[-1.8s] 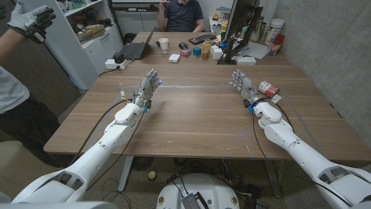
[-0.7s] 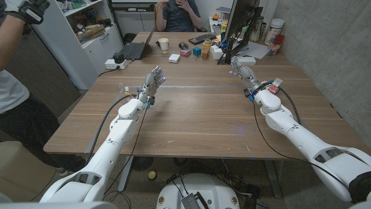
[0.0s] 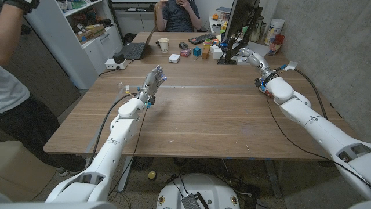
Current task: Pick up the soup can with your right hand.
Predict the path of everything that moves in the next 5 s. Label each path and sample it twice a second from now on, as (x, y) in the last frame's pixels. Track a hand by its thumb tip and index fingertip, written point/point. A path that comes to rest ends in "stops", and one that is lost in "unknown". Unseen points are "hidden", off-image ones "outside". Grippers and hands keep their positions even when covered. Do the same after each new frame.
right robot hand: (239, 51)/(239, 51) (247, 42)/(250, 40) (255, 36)/(262, 30) (261, 34)/(274, 25) (265, 35)/(282, 22) (269, 43)/(283, 26) (267, 50)/(281, 34) (265, 58)/(278, 42) (263, 64)/(275, 50) (260, 69)/(275, 58) (259, 75)/(274, 65)

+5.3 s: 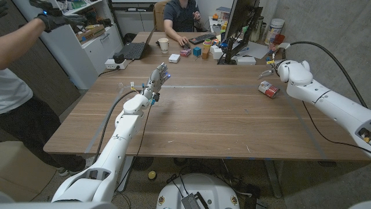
red and white soup can: (268, 89) (268, 89) (268, 89) (268, 89) (268, 89) (268, 89) (268, 90) (268, 90) (268, 89) (267, 84) (267, 78)
right robot hand: (258, 78)/(274, 69) (257, 82)/(274, 73) (258, 86)/(274, 77) (259, 88)/(274, 80) (261, 90)/(273, 82) (263, 92)/(272, 83) (262, 93)/(271, 84) (261, 94)/(269, 84) (261, 94)/(267, 84) (260, 89)/(267, 78) (259, 82)/(266, 71)

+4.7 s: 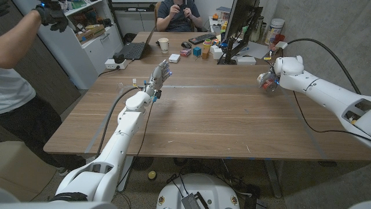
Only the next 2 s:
red and white soup can: (267, 82) (267, 75) (267, 68) (267, 59) (267, 51)
right robot hand: (259, 87)/(267, 75) (259, 80)/(266, 68) (259, 73)/(266, 62) (260, 64)/(266, 52) (260, 56)/(265, 44)

